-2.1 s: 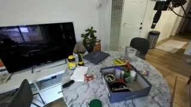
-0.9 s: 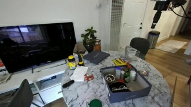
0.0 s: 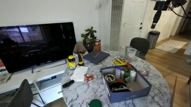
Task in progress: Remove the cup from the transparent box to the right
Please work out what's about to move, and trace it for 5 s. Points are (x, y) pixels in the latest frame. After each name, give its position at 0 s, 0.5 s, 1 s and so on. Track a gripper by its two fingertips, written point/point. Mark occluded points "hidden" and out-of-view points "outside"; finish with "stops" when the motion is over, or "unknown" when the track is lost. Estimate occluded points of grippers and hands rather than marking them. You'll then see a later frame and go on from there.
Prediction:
gripper: (153, 27)/(153, 29) (153, 27)/(153, 29) (153, 27)/(153, 29) (153, 27)/(153, 29) (153, 27)/(153, 29) (153, 27)/(153, 29) (153, 27)/(153, 29) (153, 27)/(153, 29) (153, 27)/(153, 29) (153, 27)/(153, 29) (151, 34)/(151, 36)

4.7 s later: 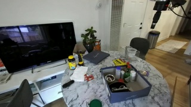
gripper: (152, 27)/(152, 29) (145, 39)/(143, 43) (137, 36)/(131, 39) (136, 37)/(130, 40) (136, 37)/(130, 39) (139, 38)/(133, 41) (138, 41)/(133, 43) (138, 45)/(133, 48) (135, 48)/(130, 51) (132, 49)/(130, 51) (131, 52)/(131, 52)

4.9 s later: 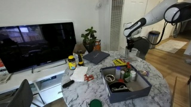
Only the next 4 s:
translucent plastic cup: (132, 53) (132, 50) (130, 44) (130, 52) (126, 53) (110, 58) (102, 57) (102, 61) (101, 61)
gripper: (131, 52)/(131, 52) (130, 48)/(130, 48) (130, 40)/(130, 40) (130, 49)/(130, 49) (130, 50)/(130, 51) (112, 57)/(112, 58) (103, 56)/(103, 57) (104, 59)/(105, 59) (103, 59)/(103, 60)

